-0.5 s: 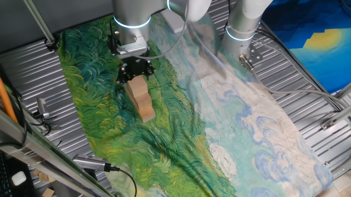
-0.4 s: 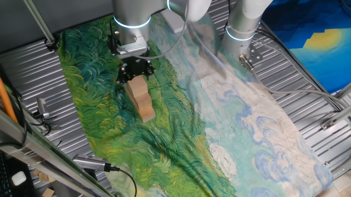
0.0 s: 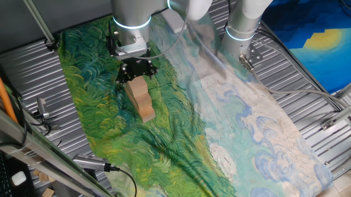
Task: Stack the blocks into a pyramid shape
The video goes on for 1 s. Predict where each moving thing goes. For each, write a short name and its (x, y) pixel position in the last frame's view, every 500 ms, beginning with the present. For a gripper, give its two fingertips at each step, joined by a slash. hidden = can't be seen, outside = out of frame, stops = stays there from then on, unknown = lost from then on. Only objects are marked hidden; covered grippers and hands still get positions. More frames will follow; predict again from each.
gripper: (150, 79)/(126, 86) (146, 79)/(121, 86) (138, 88)/(112, 95)

